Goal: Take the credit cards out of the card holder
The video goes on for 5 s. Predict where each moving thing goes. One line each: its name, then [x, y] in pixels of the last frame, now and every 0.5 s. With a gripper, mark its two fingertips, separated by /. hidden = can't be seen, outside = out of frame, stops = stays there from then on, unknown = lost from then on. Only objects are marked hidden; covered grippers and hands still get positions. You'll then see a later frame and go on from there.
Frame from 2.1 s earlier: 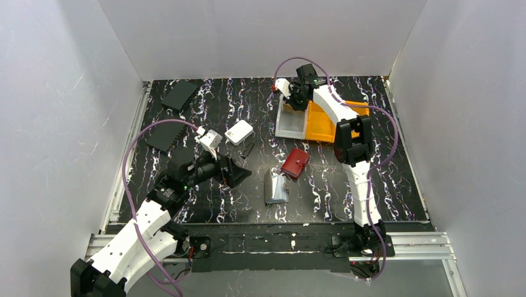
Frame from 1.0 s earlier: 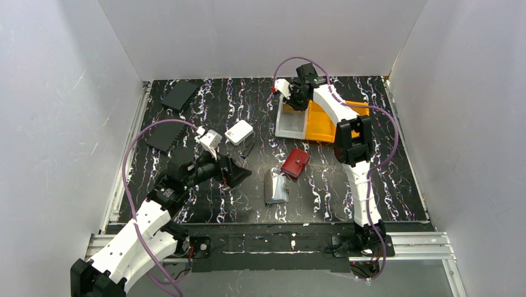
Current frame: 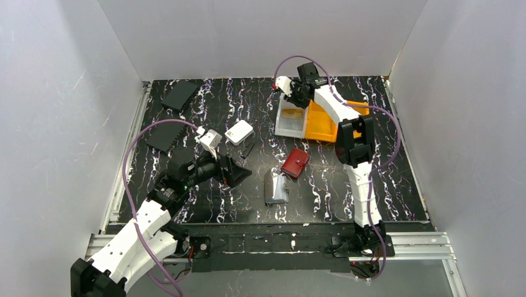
left gripper: [251, 172]/[249, 175] [251, 172]/[249, 175] [257, 168]/[255, 171] [270, 172]/[270, 183] [275, 178]/[273, 190] [277, 183]/[274, 194] [273, 186]/[270, 195] [265, 191]/[263, 197] [274, 189]/[272, 192] [277, 188]/[275, 190] [277, 186]/[275, 189]
right gripper: [292, 103]/[300, 107] [293, 99]/[301, 104] [292, 108]/[299, 112] [312, 151]/[328, 160] [316, 165]/[333, 174] [316, 169]/[334, 178] [313, 170]/[330, 178] [309, 171]/[323, 177] [297, 183]/[307, 187] [291, 180]/[296, 183] [289, 176]/[293, 179]

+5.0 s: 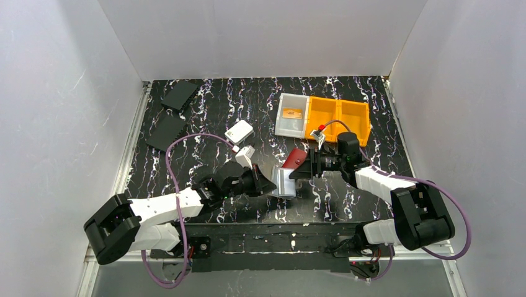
right gripper: [288, 176]/[293, 179] [289, 174]/[293, 177] [289, 176]/[293, 179] [287, 181]/[290, 184] stops

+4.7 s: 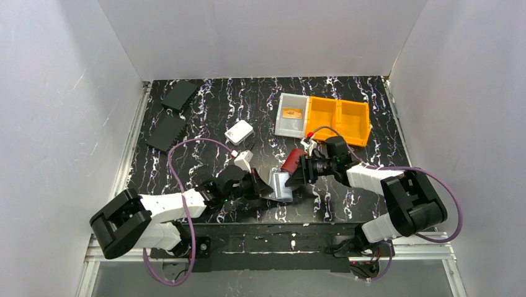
right gripper: [284, 184]/[288, 186] [284, 183]/[287, 185] [284, 185]/[287, 187] [284, 185]/[287, 187] [284, 185]/[288, 187] [284, 186]/[287, 188] [282, 187]/[285, 188] [279, 187]/[282, 190] [275, 190]/[278, 193] [272, 192]/[275, 194] [269, 193]/[272, 195]

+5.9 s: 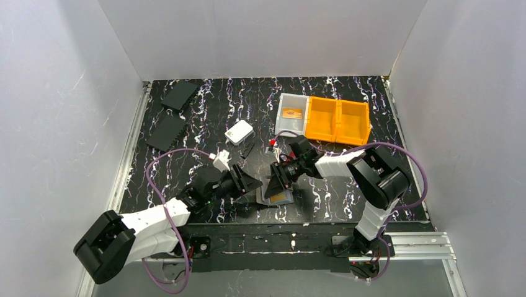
grey card holder with clear sleeves: [275, 191] [274, 191] [273, 192] [272, 190] [273, 185] [276, 179] [277, 175] [275, 173] [275, 166] [277, 159] [278, 154]
grey credit card: hidden hidden hidden hidden [269, 183] [272, 177] [274, 173] [271, 171] [273, 165] [275, 157] [275, 153]
left gripper: [263, 183]/[260, 187] [264, 185]/[260, 189] [265, 189]/[262, 192] [263, 191]/[261, 194] [265, 186]/[263, 189] [269, 180]/[268, 182] [270, 176]/[269, 178] [269, 174]/[267, 176] [270, 168]/[269, 170] [272, 160]/[271, 163] [272, 156]/[271, 159]
right gripper: [264, 196]/[267, 198] [265, 196]/[268, 198] [265, 197]/[268, 198] [268, 194]/[271, 195] [277, 182]/[280, 185] [285, 174]/[287, 177] [284, 176]/[286, 179] [281, 173]/[283, 175] [279, 168]/[281, 171] [278, 160]/[280, 162] [278, 155]/[279, 158]

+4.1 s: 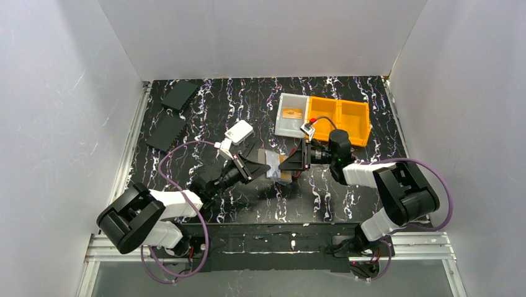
grey card holder with clear sleeves: [275, 165] [278, 157] [278, 153] [278, 154] [278, 155] [283, 152] stops
grey credit card: [273, 164] [275, 155] [275, 152] [275, 153] [275, 155] [279, 151] stops
left gripper: [270, 167]/[269, 169] [273, 159]/[271, 161] [272, 156]/[271, 159] [271, 157]/[269, 161] [269, 160]/[266, 164] [266, 157]/[264, 161] [272, 158]/[270, 162] [276, 158]/[274, 161] stops
right gripper: [279, 167]/[280, 170] [278, 158]/[279, 160] [278, 155]/[279, 157] [278, 156]/[279, 158] [278, 157]/[280, 161] [282, 153]/[284, 156] stops

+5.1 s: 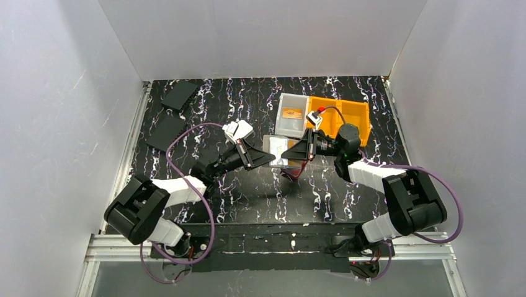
grey card holder with clear sleeves: [283, 152] [282, 152] [280, 150] [277, 171] [274, 188] stops
grey credit card: [279, 152] [278, 151] [278, 149] [274, 170] [267, 186] [266, 190] [266, 190] [268, 188] [275, 184] [281, 176] [290, 154]
left gripper: [276, 156]/[275, 158] [274, 156]/[272, 158] [270, 153]/[268, 156] [260, 171]/[257, 174] [257, 178]/[255, 181] [260, 183]/[257, 186] [260, 188]/[258, 191] [260, 189]/[258, 192] [259, 189]/[256, 192] [260, 182]/[258, 185] [259, 173]/[256, 176]
right gripper: [280, 155]/[282, 158] [280, 155]/[282, 158] [283, 153]/[285, 156] [278, 172]/[280, 175] [270, 188]/[272, 190] [268, 191]/[270, 193] [269, 190]/[271, 192] [272, 188]/[274, 190] [277, 185]/[280, 187] [284, 177]/[286, 180] [294, 155]/[296, 158]

